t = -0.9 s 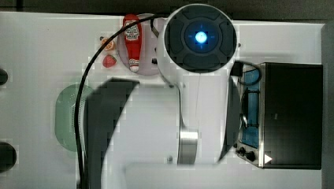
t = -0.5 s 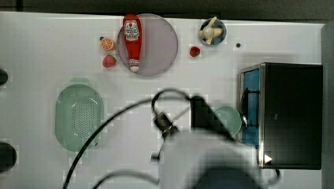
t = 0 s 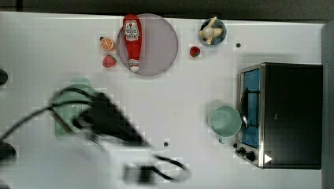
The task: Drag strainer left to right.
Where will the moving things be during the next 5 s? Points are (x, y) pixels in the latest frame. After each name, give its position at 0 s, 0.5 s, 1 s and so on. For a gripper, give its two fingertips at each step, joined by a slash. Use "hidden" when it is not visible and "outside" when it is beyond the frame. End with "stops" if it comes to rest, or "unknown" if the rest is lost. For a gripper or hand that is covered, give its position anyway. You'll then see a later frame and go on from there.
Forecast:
green oval strainer: (79, 117) (79, 117) (79, 117) (79, 117) (79, 116) (79, 115) (83, 114) (105, 116) (124, 115) (141, 112) (153, 112)
gripper: (130, 152)/(102, 120) (70, 144)/(56, 119) (62, 135)/(59, 109) (66, 123)/(66, 100) (94, 129)/(94, 109) (95, 128)/(95, 107) (98, 122)/(99, 100) (120, 125)/(121, 104) (137, 120)/(138, 98) (157, 115)/(158, 94) (167, 118)/(167, 97)

